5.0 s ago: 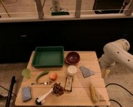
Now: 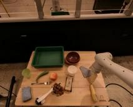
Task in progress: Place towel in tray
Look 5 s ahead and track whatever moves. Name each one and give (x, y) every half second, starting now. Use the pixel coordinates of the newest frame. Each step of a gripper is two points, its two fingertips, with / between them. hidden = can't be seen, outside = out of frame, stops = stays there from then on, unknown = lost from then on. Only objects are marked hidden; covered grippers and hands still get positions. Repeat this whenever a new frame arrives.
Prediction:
robot's right gripper: (92, 82)/(90, 70) (92, 82)/(90, 70) (92, 81)/(91, 72) (93, 82)/(91, 71) (93, 81)/(92, 73) (93, 82)/(91, 70) (93, 81)/(90, 69) (93, 80)/(90, 68) (91, 79)/(89, 67) (89, 77)/(87, 68) (88, 73)/(88, 71)

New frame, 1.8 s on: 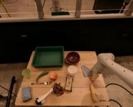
gray folded towel: (88, 71) (87, 72) (87, 72) (86, 71) (86, 70) (86, 70) (85, 71) (84, 70) (82, 68) (80, 67) (78, 65)
robot's right gripper: (93, 81)/(92, 73) (93, 82)/(91, 71) (93, 81)/(90, 70) (92, 81)/(90, 69) (92, 80)/(89, 68) (90, 78)/(87, 66) (89, 75)/(87, 70) (88, 72)/(88, 71) (91, 69)/(91, 69) (92, 66)/(92, 66) (89, 65)/(88, 65)

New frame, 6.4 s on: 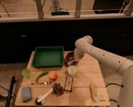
gray folded towel: (73, 61) (69, 60) (65, 59) (61, 58) (58, 58) (56, 58) (54, 59) (52, 59) (51, 59) stops
robot's right gripper: (76, 61)/(76, 60) (72, 59)/(72, 58) (69, 58)/(68, 57) (65, 57)/(64, 56) (61, 56)/(61, 56) (57, 56)/(57, 56) (55, 56)/(55, 56) (54, 57)/(54, 56) (54, 58)/(54, 57) (55, 58)/(54, 58) (55, 59)/(54, 58)

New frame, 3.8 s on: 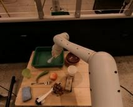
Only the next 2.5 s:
robot's right gripper: (54, 57)/(54, 57) (54, 58)/(54, 57) (55, 58)/(54, 58) (57, 60)/(52, 56) (59, 62)/(51, 53) (59, 61)/(51, 52)

